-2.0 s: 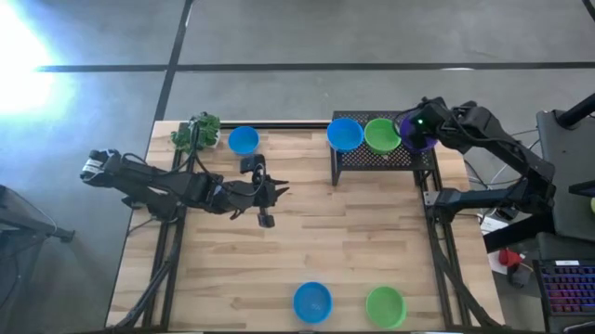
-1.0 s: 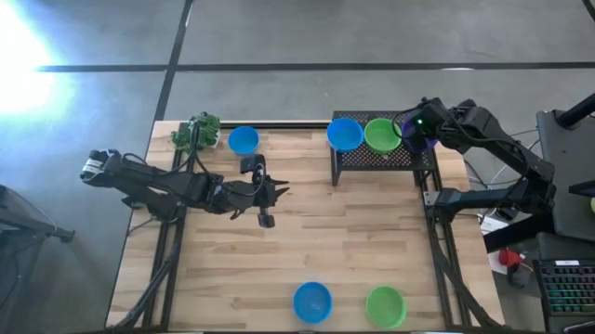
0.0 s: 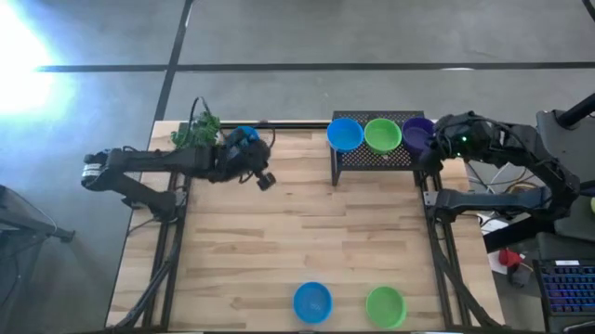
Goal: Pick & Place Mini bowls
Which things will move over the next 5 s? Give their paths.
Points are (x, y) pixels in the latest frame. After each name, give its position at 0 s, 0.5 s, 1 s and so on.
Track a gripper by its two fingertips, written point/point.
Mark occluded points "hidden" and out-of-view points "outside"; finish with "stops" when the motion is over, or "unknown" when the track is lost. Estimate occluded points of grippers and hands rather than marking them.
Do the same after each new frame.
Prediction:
blue mini bowl: (244, 140) (244, 140) (244, 140) (244, 140) (244, 140) (244, 140) (244, 140) (244, 140) (242, 140) (251, 135) (269, 127)
robot's left gripper: (268, 151)/(270, 154) (249, 134)/(252, 136) (252, 138)/(254, 140) (251, 143)/(254, 145) (256, 145)/(258, 146) (256, 146)/(259, 148) (258, 143)/(261, 144) (253, 143)/(255, 144) (250, 146)/(253, 148) (249, 151)/(249, 151) (273, 145)/(273, 145)
robot's right gripper: (423, 142)/(425, 139) (411, 152)/(413, 149) stops

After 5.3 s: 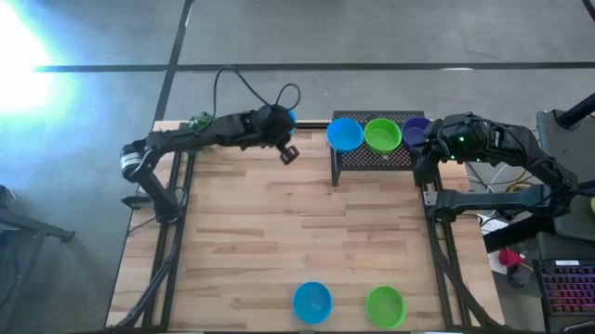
blue mini bowl: (279, 122) (305, 125) (330, 128) (346, 131) (345, 133) (345, 135) stops
robot's left gripper: (290, 135)/(290, 135) (326, 134)/(326, 134) (342, 146)/(342, 146) (347, 147)/(347, 147) (345, 148)/(345, 149) (346, 143)/(346, 147) (348, 138)/(348, 142) (346, 139)/(346, 139) (345, 137)/(345, 137) (326, 156)/(326, 156) (305, 202)/(305, 202)
robot's right gripper: (409, 150)/(411, 147) (410, 150)/(411, 147) (410, 149)/(411, 147) (410, 149)/(411, 147) (410, 149)/(411, 147) (410, 149)/(411, 147) (410, 150)/(411, 147) (410, 150)/(411, 147) (410, 149)/(411, 147) (404, 164)/(405, 162) (393, 184)/(393, 182)

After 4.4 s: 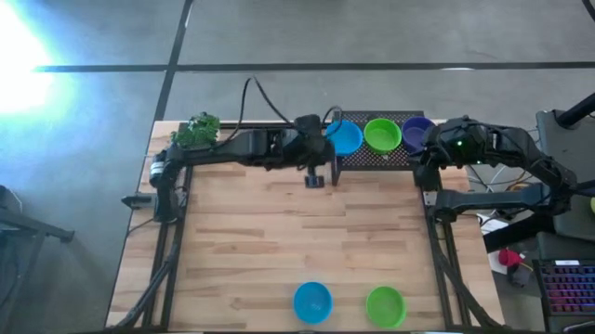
blue mini bowl: (312, 302) (312, 302) (312, 302) (312, 302) (312, 302) (312, 302) (311, 302) (310, 292) (314, 264) (320, 202) (328, 144)
robot's left gripper: (331, 148)/(331, 148) (307, 193)/(307, 193) (299, 230)/(299, 230) (301, 237)/(301, 239) (307, 262)/(306, 266) (313, 279)/(312, 283) (310, 282)/(310, 285) (308, 285)/(307, 287) (314, 266)/(314, 267) (318, 184)/(318, 184) (318, 113)/(318, 113)
robot's right gripper: (406, 160)/(407, 158) (396, 180)/(396, 177) (386, 195)/(386, 192) (384, 201)/(384, 198) stops

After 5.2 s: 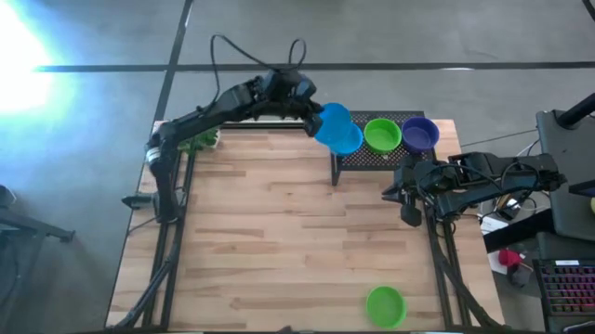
blue mini bowl: (331, 123) (338, 128) (342, 131) (343, 132) (343, 133) (343, 133) (344, 133) (344, 134) (345, 137) stops
robot's left gripper: (321, 108)/(321, 108) (333, 111)/(333, 111) (333, 114)/(333, 114) (334, 115)/(334, 116) (334, 116)/(335, 117) (334, 116)/(334, 116) (334, 115)/(335, 116) (336, 109)/(338, 112) (335, 118)/(336, 120) (337, 115)/(338, 118) (335, 167)/(334, 170)
robot's right gripper: (382, 199)/(382, 196) (382, 199)/(382, 196) (382, 199)/(382, 196) (382, 199)/(382, 196) (382, 199)/(382, 196) (382, 199)/(382, 196) (382, 199)/(382, 196) (382, 199)/(382, 196) (382, 198)/(382, 195) (385, 203)/(385, 200) (391, 229)/(390, 226)

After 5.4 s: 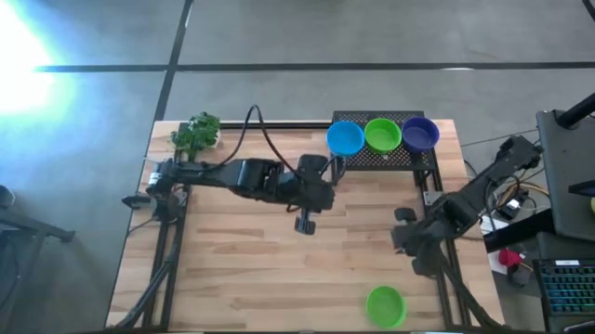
green mini bowl: (386, 307) (386, 307) (386, 308) (388, 314) (388, 316) (388, 316) (388, 316) (387, 303) (385, 280) (383, 258) (385, 215)
robot's right gripper: (397, 253)/(396, 250) (393, 267)/(392, 263) (389, 285)/(387, 281) (382, 286)/(381, 283) (388, 292)/(387, 289) (386, 297)/(385, 293) (382, 298)/(381, 295) (382, 297)/(381, 294) (380, 293)/(380, 293) (381, 249)/(381, 249) (386, 197)/(386, 197)

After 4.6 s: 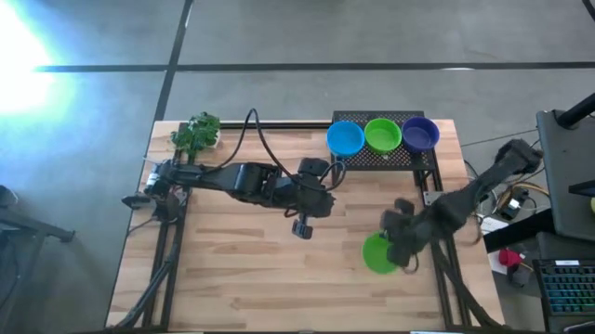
green mini bowl: (382, 253) (386, 206) (389, 158) (388, 137) (385, 134) stops
robot's right gripper: (381, 239)/(381, 239) (388, 188)/(388, 188) (398, 147)/(398, 147) (400, 122)/(400, 122) (396, 122)/(396, 122) (393, 123)/(398, 119) (396, 120)/(401, 116) (399, 126)/(399, 126) (404, 119)/(404, 119) (396, 123)/(396, 123) (394, 124)/(395, 123)

